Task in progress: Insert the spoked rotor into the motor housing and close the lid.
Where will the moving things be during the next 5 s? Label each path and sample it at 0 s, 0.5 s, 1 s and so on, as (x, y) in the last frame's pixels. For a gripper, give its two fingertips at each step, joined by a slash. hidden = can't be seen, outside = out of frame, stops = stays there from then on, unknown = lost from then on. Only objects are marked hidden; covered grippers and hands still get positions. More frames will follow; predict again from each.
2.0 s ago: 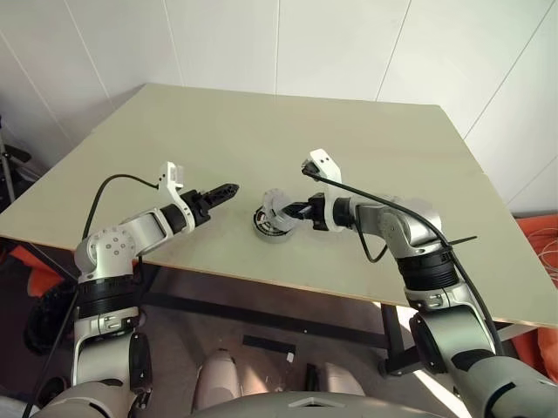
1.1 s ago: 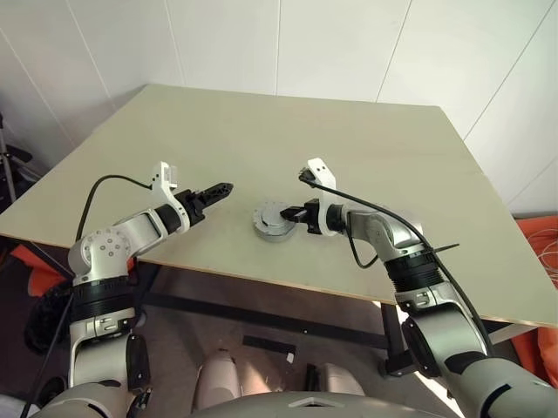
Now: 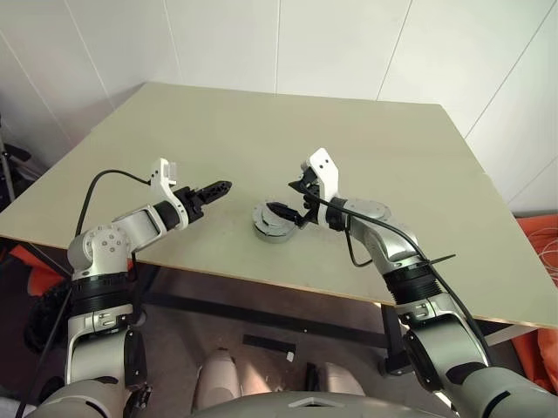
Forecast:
left gripper: (232, 183)/(230, 187) (233, 182)/(231, 186) (232, 182)/(230, 186) (229, 183)/(228, 187) (229, 182)/(227, 187) (229, 182)/(228, 186) (229, 181)/(228, 186) (229, 181)/(227, 185) (229, 181)/(227, 185) (238, 182)/(236, 187) (253, 187)/(251, 192)
right gripper: (266, 204)/(289, 184) (269, 222)/(288, 199) (262, 225)/(281, 202) (257, 227)/(277, 204) (258, 227)/(277, 204) (261, 225)/(277, 204) (260, 224)/(276, 203) (260, 224)/(276, 203) (264, 224)/(279, 203) stops

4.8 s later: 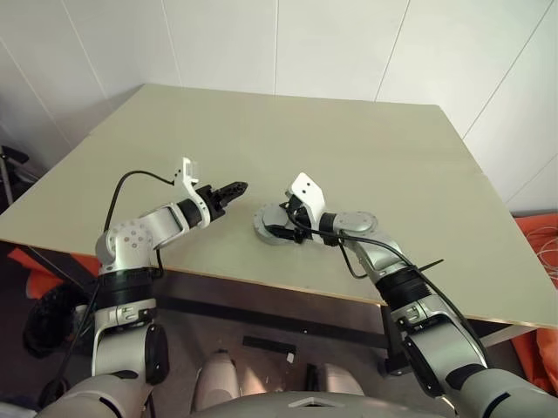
left gripper: (248, 184)/(246, 188) (263, 195)/(260, 199) (272, 207)/(269, 211) (270, 211)/(267, 216) (271, 213)/(268, 217) (272, 213)/(269, 218) (272, 213)/(269, 218) (272, 213)/(269, 218) (272, 213)/(268, 218) (270, 212)/(267, 217) (264, 214)/(262, 219)
right gripper: (265, 226)/(279, 205) (265, 226)/(279, 205) (265, 226)/(279, 205) (265, 227)/(280, 205) (265, 228)/(280, 206) (266, 228)/(281, 206) (268, 227)/(284, 205) (270, 227)/(287, 204) (287, 223)/(305, 209) (280, 239)/(296, 230) (276, 230)/(287, 228)

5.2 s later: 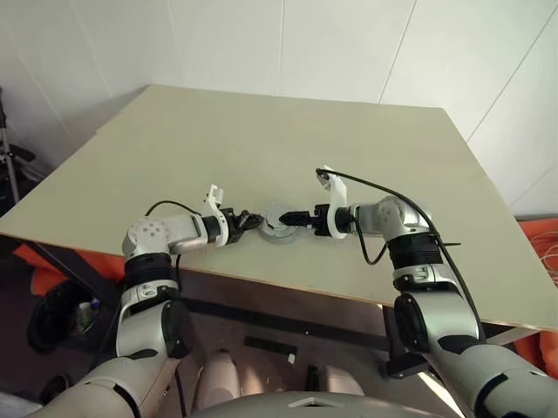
round grey lid: (279, 219) (282, 220) (282, 220) (282, 223) (279, 226) (275, 226) (276, 223) (276, 219) (276, 216) (270, 207) (264, 187)
round grey motor housing: (279, 225) (282, 226) (282, 226) (282, 229) (279, 232) (275, 232) (276, 230) (276, 226) (276, 222) (270, 213) (265, 193)
left gripper: (263, 218)/(261, 222) (262, 222)/(259, 226) (267, 221)/(263, 225) (268, 219)/(264, 223) (266, 216)/(263, 222) (263, 214)/(260, 219) (262, 213)/(259, 219) (261, 213)/(257, 219) (259, 213)/(256, 218) (257, 200)/(254, 205) (248, 177)/(246, 184)
right gripper: (279, 219)/(289, 220) (284, 216)/(300, 223) (284, 215)/(301, 224) (285, 214)/(303, 226) (284, 212)/(302, 229) (267, 218)/(284, 239) (263, 213)/(278, 235) (269, 210)/(282, 228) (273, 208)/(284, 224) (269, 198)/(279, 215) (266, 178)/(274, 197)

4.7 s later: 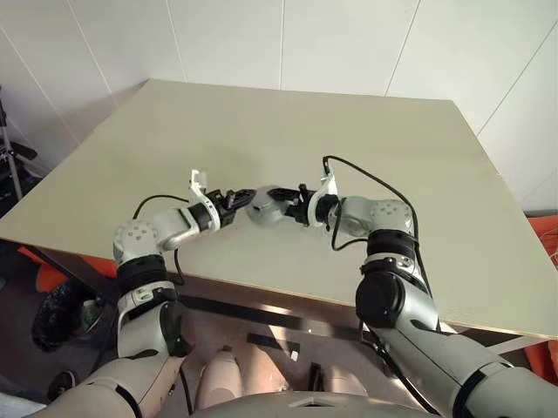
round grey lid: (266, 201) (263, 177) (261, 175) (265, 174) (265, 173) (262, 171) stops
round grey motor housing: (267, 207) (263, 183) (262, 180) (265, 179) (265, 179) stops
left gripper: (256, 192)/(253, 197) (243, 168)/(242, 175) (237, 172)/(235, 179) (225, 170)/(224, 182) (240, 159)/(246, 187) (248, 153)/(255, 186) (256, 155)/(262, 190) (257, 159)/(262, 192) (258, 161)/(262, 193) (255, 162)/(259, 189) (255, 164)/(257, 184)
right gripper: (267, 192)/(276, 210) (266, 169)/(274, 189) (265, 166)/(273, 186) (269, 165)/(276, 185) (269, 165)/(276, 184) (266, 162)/(274, 182) stops

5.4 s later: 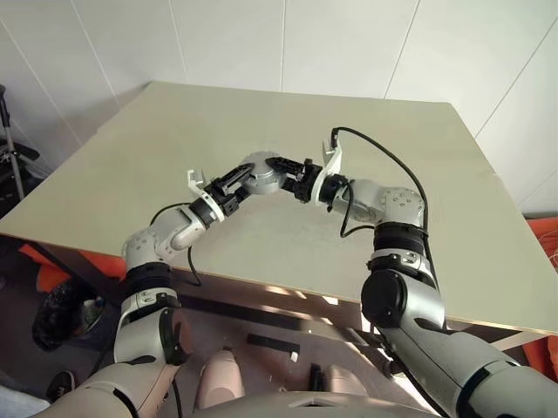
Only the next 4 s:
round grey lid: (262, 169) (259, 177) (217, 182) (206, 195) (203, 200) (210, 204) (214, 206) stops
round grey motor housing: (263, 175) (260, 183) (218, 187) (206, 200) (204, 204) (211, 208) (215, 210) stops
left gripper: (255, 164)/(257, 184) (253, 172)/(255, 191) (213, 177)/(216, 194) (201, 189)/(204, 206) (201, 187)/(203, 210) (226, 202)/(224, 227) (251, 189)/(242, 211) (244, 173)/(223, 177) (240, 172)/(212, 161)
right gripper: (265, 160)/(274, 181) (271, 157)/(284, 179) (284, 155)/(296, 176) (285, 156)/(297, 177) (284, 157)/(297, 178) (284, 158)/(296, 180) (282, 159)/(297, 177) (310, 162)/(331, 165) (328, 179)/(352, 167)

